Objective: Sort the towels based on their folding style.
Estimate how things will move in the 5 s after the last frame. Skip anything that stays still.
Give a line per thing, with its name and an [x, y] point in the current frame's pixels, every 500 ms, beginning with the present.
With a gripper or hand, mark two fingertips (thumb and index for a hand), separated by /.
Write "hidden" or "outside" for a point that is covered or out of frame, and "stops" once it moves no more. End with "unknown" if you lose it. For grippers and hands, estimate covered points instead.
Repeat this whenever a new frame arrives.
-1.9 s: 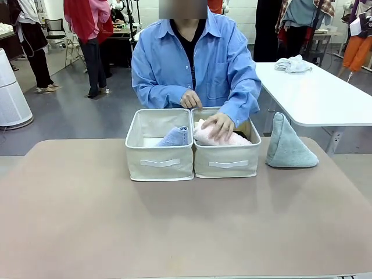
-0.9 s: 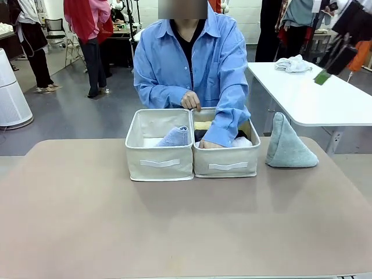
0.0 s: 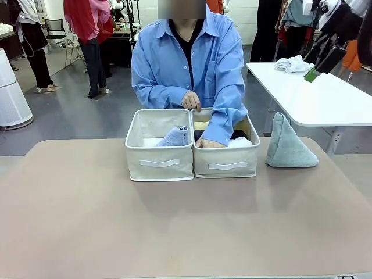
teal triangle-folded towel: [289, 146] [289, 146] [289, 146] [289, 146] [289, 146] [289, 146] [289, 146] [293, 137] [302, 114] [311, 91] [283, 83]
hand on the left: [196, 108]/[199, 112] [192, 101]/[198, 102] outside outside outside outside outside outside outside outside outside
hand on the right: [197, 146]/[202, 156] [197, 134]/[203, 139] outside outside outside outside outside outside outside outside outside
robot's right gripper: [306, 63]/[307, 80] [280, 64]/[284, 86] [282, 92]/[289, 110] [277, 105]/[284, 121] [278, 115]/[285, 129] [276, 121]/[282, 132] [278, 128]/[279, 130] [278, 129]/[279, 131] [281, 119]/[282, 121] [302, 51]/[303, 54] [301, 52]/[303, 55]

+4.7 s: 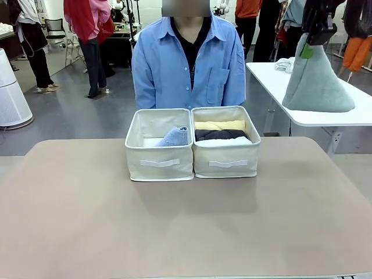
teal triangle-folded towel: [315, 81] [261, 84] [208, 87] [178, 91] [165, 95] [160, 97] [159, 98] [154, 102] [152, 111] [156, 119] [155, 126]
robot's right gripper: [303, 54]/[305, 57] [294, 53]/[296, 56] [195, 55]/[195, 58] [161, 64]/[161, 67] [153, 67]/[152, 70] [148, 69]/[147, 71] [148, 70]/[147, 72] [146, 74]/[145, 76] [142, 86]/[141, 89] [146, 97]/[146, 100] [145, 110]/[145, 112]

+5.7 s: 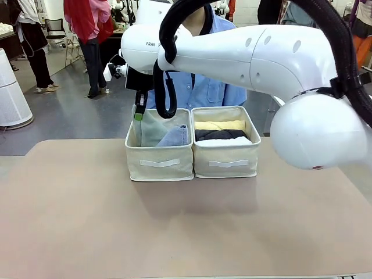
robot's right gripper: [138, 117]/[138, 119] [139, 122]/[139, 125] [144, 124]/[144, 126] [145, 126]/[145, 128] [144, 121]/[144, 131] [143, 121]/[143, 130] [143, 117]/[143, 130] [141, 107]/[142, 121] [141, 105]/[142, 119] [157, 93]/[159, 106] [228, 73]/[225, 86]

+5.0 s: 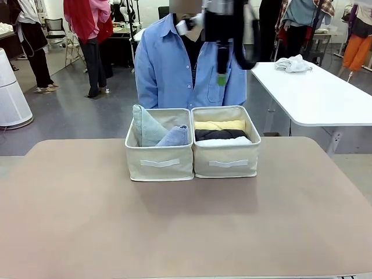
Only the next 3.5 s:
robot's right gripper: [228, 73]/[225, 86] [287, 108]/[284, 125] [289, 111]/[285, 129] [289, 109]/[288, 126] [332, 77]/[349, 92] [368, 85]/outside [371, 82]/outside [370, 82]/outside

